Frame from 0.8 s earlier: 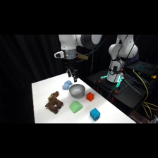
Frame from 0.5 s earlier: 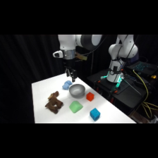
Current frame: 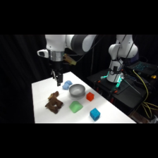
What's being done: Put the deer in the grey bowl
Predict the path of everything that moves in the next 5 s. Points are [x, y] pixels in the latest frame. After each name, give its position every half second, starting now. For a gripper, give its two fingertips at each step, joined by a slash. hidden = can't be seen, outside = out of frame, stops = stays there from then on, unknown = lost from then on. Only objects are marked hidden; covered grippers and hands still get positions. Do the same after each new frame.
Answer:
brown plush deer: [54, 103] [54, 103] [54, 103] [54, 103] [54, 102] [54, 101] [50, 92] [49, 81] [58, 75] [67, 78] [76, 81]
robot gripper: [59, 85]/[54, 79] [54, 103]/[50, 96] [53, 104]/[51, 98] [52, 104]/[51, 99] [50, 102]/[51, 99] [50, 101]/[51, 99] [46, 91]/[47, 89] [44, 80]/[45, 78] [54, 73]/[54, 71] [64, 76]/[63, 74] [74, 79]/[73, 77]

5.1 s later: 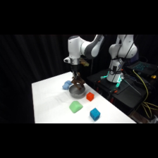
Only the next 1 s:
brown plush deer: [78, 81] [78, 84] [77, 87]
robot gripper: [76, 80]/[75, 78] [76, 82]/[75, 81] [75, 85]/[74, 83]

